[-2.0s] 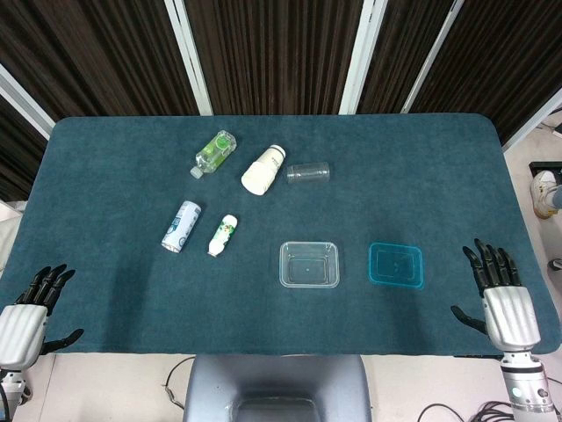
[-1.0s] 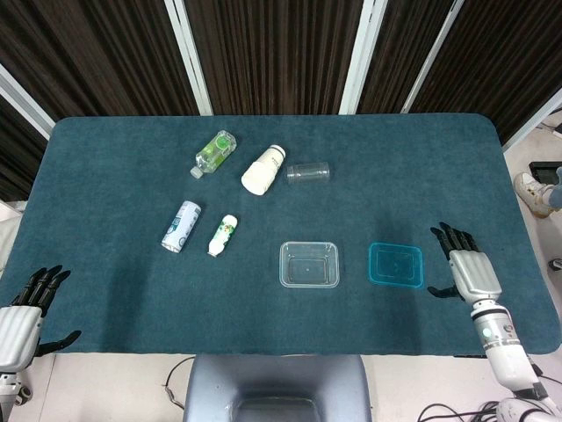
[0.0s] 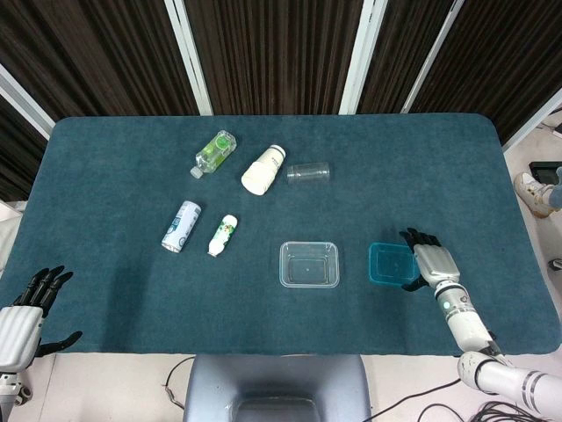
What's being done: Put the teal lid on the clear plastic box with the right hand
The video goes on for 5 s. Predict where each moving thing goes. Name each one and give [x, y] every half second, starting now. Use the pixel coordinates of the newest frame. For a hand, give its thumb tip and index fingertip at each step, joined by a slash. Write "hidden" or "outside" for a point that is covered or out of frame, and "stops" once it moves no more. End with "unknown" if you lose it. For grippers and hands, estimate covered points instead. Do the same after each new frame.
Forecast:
teal plastic lid: [395, 265] [395, 265] [395, 264] [394, 261] [396, 256] [380, 260] [346, 265] [327, 263] [318, 262] [310, 265] [308, 266]
right robot hand: [402, 286]/[400, 232] [396, 287]/[393, 234] [393, 286]/[390, 234] [392, 284]/[391, 233] [394, 279]/[394, 229] [378, 287]/[374, 231] [345, 291]/[336, 235] [327, 288]/[318, 231] [318, 287]/[310, 229] [313, 288]/[305, 232] [316, 287]/[306, 236]

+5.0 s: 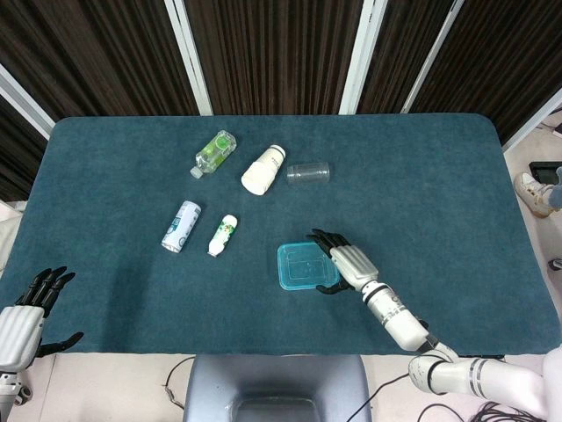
right robot hand: [316, 287]/[306, 236] [317, 288]/[303, 242] [312, 278]/[296, 240] [313, 277]/[297, 242] [315, 277]/[299, 245] [318, 269]/[301, 245] [316, 275]/[299, 245] [306, 281]/[289, 244] [291, 284]/[272, 249] [289, 282]/[270, 250] [289, 276]/[272, 251]

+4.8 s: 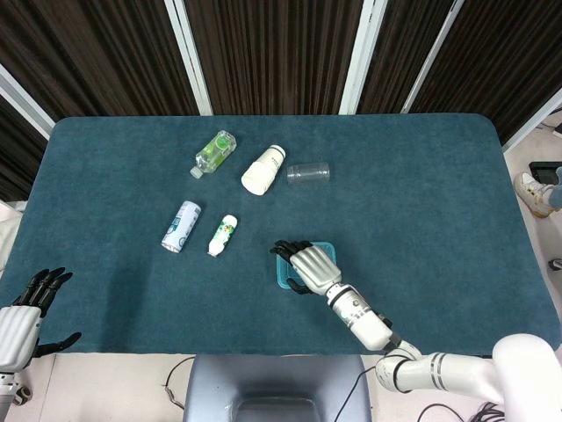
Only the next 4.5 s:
right robot hand: [288, 280]/[270, 251] [292, 272]/[273, 251] [293, 281]/[275, 251] [297, 297]/[274, 263] [296, 309]/[271, 275] [294, 315]/[269, 282] [293, 315]/[267, 283] [294, 314]/[268, 283] [299, 311]/[274, 276] [307, 307]/[282, 267]

